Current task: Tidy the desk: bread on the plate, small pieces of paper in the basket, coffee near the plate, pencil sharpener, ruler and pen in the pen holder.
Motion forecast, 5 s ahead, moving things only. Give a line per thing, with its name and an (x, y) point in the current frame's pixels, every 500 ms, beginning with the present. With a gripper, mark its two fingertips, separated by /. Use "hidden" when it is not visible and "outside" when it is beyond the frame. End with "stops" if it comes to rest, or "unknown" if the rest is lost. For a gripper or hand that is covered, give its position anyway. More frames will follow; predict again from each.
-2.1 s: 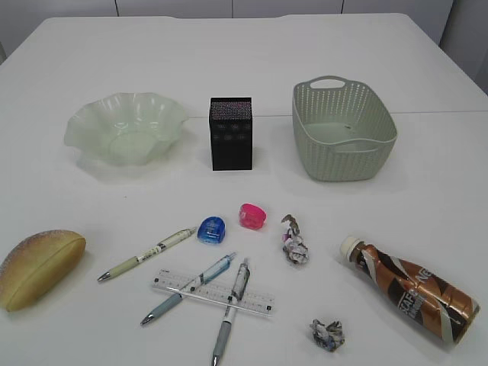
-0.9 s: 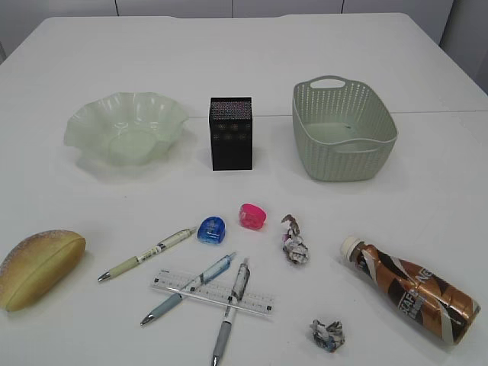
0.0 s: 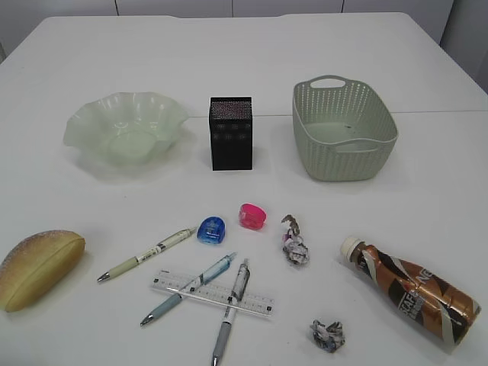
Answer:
bread roll: (41, 269) (41, 269) (41, 269) (43, 272) (44, 274) (43, 277) (45, 268) (64, 212) (83, 129) (102, 108) (117, 94)
robot's left gripper: outside outside outside/(43, 230) (14, 240)/(55, 251) (37, 257)/(75, 271) (40, 265)/(66, 275) (32, 267)/(56, 274) (64, 221)/(89, 224) (85, 119)/(109, 121) (112, 58)/(133, 61) (119, 92)/(138, 94)

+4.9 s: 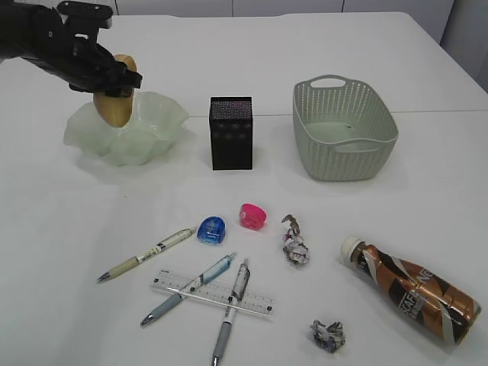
bread roll: (116, 91) (122, 102) (128, 112) (116, 128) (133, 140) stops
robot's left gripper: (117, 85)/(136, 87) (121, 101)/(140, 103) (112, 100)/(144, 104) (108, 103)/(140, 107) (98, 97)/(131, 100) (78, 115)/(114, 118) (79, 88)/(114, 87) (32, 6)/(73, 2) outside/(4, 38) outside outside
robot's right gripper: outside outside outside outside outside outside outside outside (459, 266)/outside (424, 246)/(470, 239) (390, 273)/(433, 253)

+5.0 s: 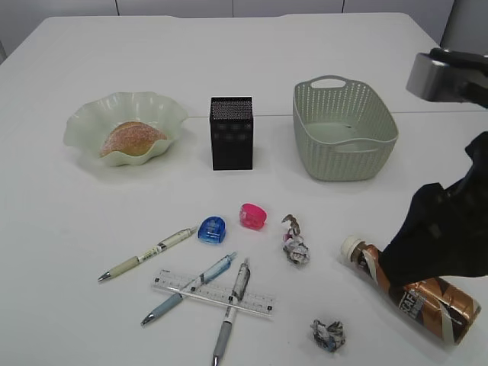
grey crumpled paper ball: (328, 336) (328, 336) (328, 336) (328, 336) (328, 336) (328, 336) (328, 336) (330, 338) (332, 341) (334, 344) (311, 251)
robot's right gripper: (392, 275)/(434, 254) (369, 247)/(413, 230) (354, 293)/(398, 274) (319, 327)/(362, 305) (311, 339)/(351, 315) (306, 338)/(345, 315) (309, 350)/(347, 327) (308, 351)/(346, 328) (321, 342)/(333, 334) (327, 341)/(331, 338) (313, 309)/(317, 307)

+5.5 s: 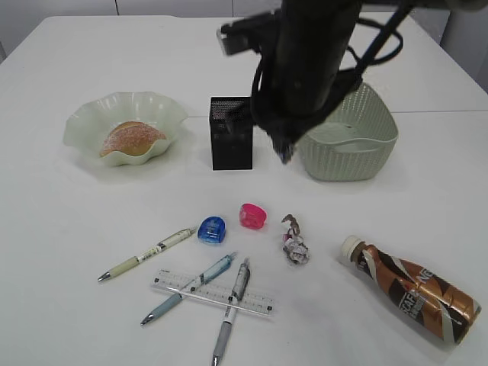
grey crumpled paper ball: (285, 150) (300, 144) (314, 138) (317, 138) (317, 139) (317, 140) hidden hidden hidden hidden hidden
robot's right gripper: (280, 139)/(284, 137) (327, 52)/(330, 52) (343, 81)/(347, 80) (319, 90)/(355, 85) (330, 83)/(370, 80) (319, 89)/(358, 87) (317, 108)/(361, 102) (273, 175)/(316, 162) (278, 210)/(318, 195) (270, 221)/(307, 206) (274, 233)/(309, 216)

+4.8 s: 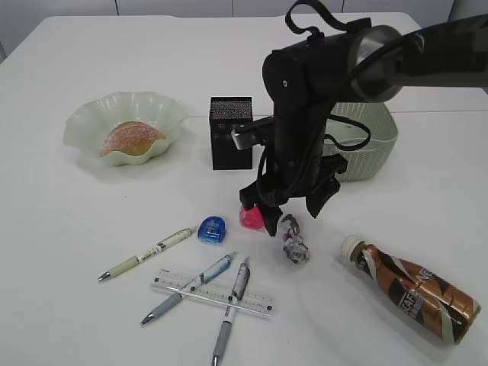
elongated pinkish crumpled paper: (294, 242) (294, 242) (294, 242) (294, 242) (297, 242) (300, 242) (302, 238) (295, 194) (312, 123) (333, 92) (342, 88)
robot's right gripper: (270, 228)/(306, 212) (273, 236)/(308, 219) (275, 246)/(309, 229) (276, 249)/(310, 231) (276, 249)/(310, 232) (291, 242)/(296, 239) (299, 244)/(299, 244) (287, 199)/(287, 199) (300, 109)/(300, 109) (358, 72)/(358, 72) (347, 87)/(347, 87)

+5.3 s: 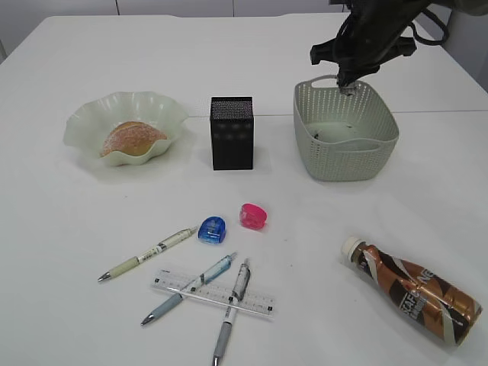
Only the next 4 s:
elongated pinkish crumpled paper: (348, 86) (330, 135) (336, 133) stops
robot's right gripper: (343, 79)/(344, 79) (334, 78)/(356, 76) (331, 80)/(363, 77) (350, 83)/(385, 80) (342, 82)/(376, 80) (387, 82)/(427, 77) (473, 233)/outside (450, 231)/(486, 204) (437, 236)/(473, 210)

